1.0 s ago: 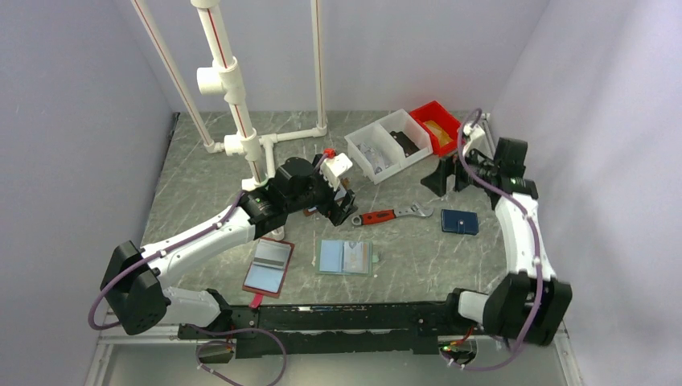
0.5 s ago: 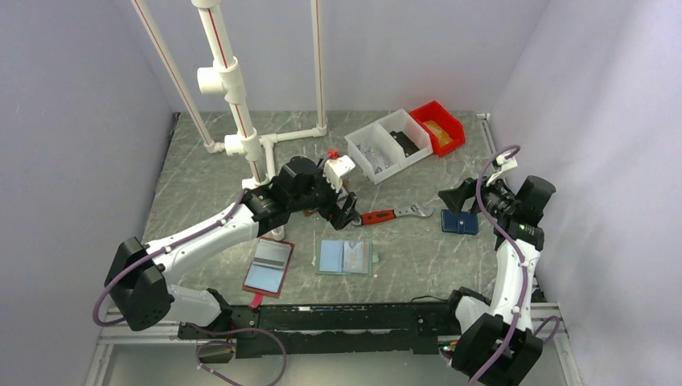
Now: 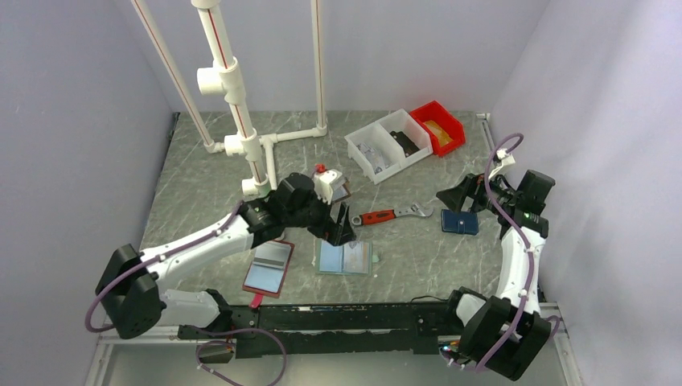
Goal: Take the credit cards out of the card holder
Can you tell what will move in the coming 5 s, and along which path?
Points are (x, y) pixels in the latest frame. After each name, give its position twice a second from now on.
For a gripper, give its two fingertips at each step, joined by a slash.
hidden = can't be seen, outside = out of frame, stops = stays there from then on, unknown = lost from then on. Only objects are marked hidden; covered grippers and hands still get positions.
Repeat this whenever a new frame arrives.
robot's left gripper: (334, 224)/(355, 237) (329, 240)/(353, 257) (318, 236)/(343, 252) (332, 191)/(354, 211) (339, 200)/(357, 223) stops
robot's right gripper: (438, 193)/(459, 187) (437, 193)/(458, 187) (437, 194)/(457, 189) (437, 195)/(458, 189) (437, 196)/(457, 190) (437, 196)/(457, 190) (442, 187)/(463, 186) (449, 177)/(470, 182) (451, 174)/(472, 180) stops

